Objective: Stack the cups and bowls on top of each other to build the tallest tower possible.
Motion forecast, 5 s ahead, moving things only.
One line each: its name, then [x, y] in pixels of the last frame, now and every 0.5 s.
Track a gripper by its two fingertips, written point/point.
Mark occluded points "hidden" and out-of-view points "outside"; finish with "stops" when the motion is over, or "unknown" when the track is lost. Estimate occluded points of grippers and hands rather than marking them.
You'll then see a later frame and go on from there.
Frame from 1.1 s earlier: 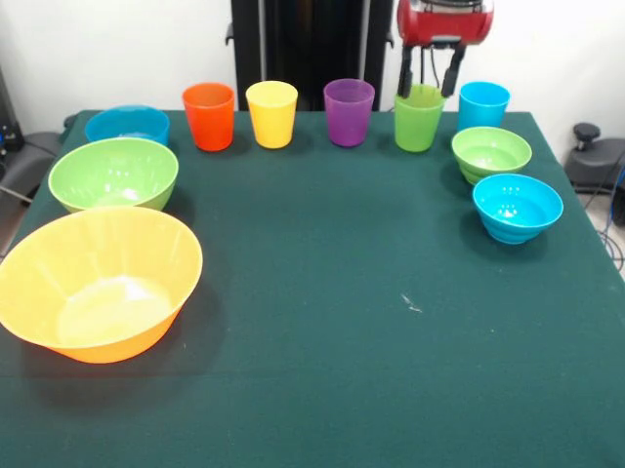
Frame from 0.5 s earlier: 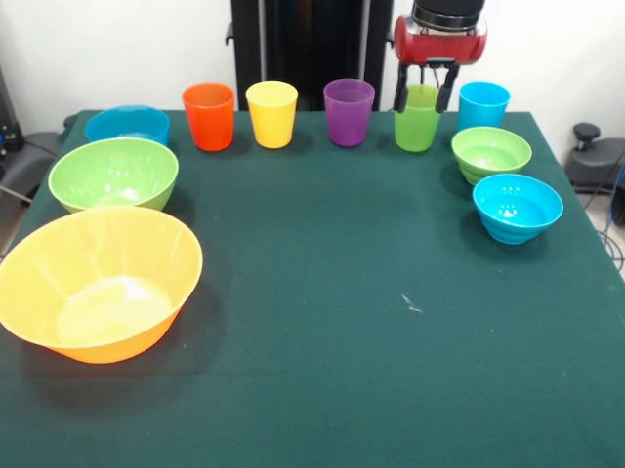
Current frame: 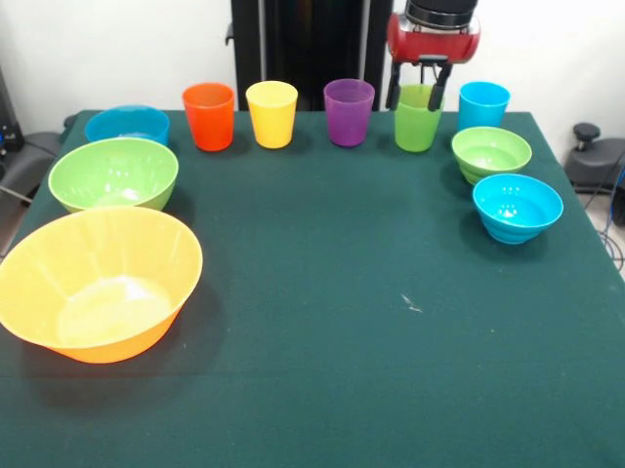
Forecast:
gripper: [433, 112]/[403, 111] [428, 110]/[397, 108] [450, 109]/[419, 107] [468, 113]/[437, 111] [461, 133]/[431, 130] [462, 137]/[432, 133] [476, 134]/[447, 131] [476, 139]/[447, 136] [471, 152]/[442, 148] [471, 156]/[442, 153] [469, 161]/[442, 157]

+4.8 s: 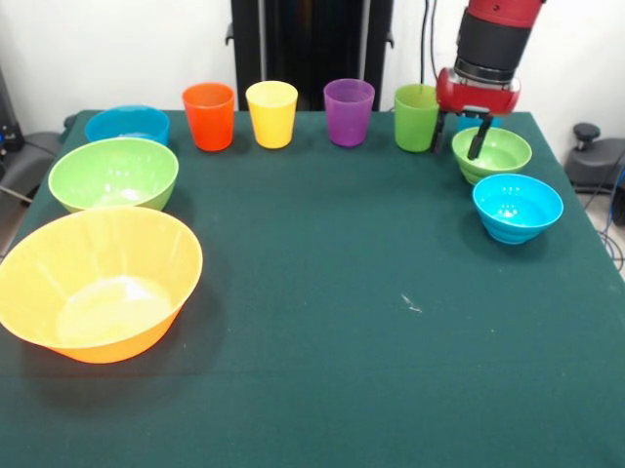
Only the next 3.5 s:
small green bowl: [491, 155] [491, 155] [490, 157] [491, 159] [487, 165] [457, 184] [427, 209] [409, 224]
small blue bowl: [517, 208] [517, 208] [517, 208] [517, 209] [518, 216] [519, 231] stops
gripper: [469, 160]/[441, 156] [470, 170]/[442, 166] [469, 172]/[441, 168] [459, 170]/[455, 169] [454, 172]/[450, 172] [432, 178]/[432, 178] [383, 209]/[383, 209] [373, 254]/[373, 254]

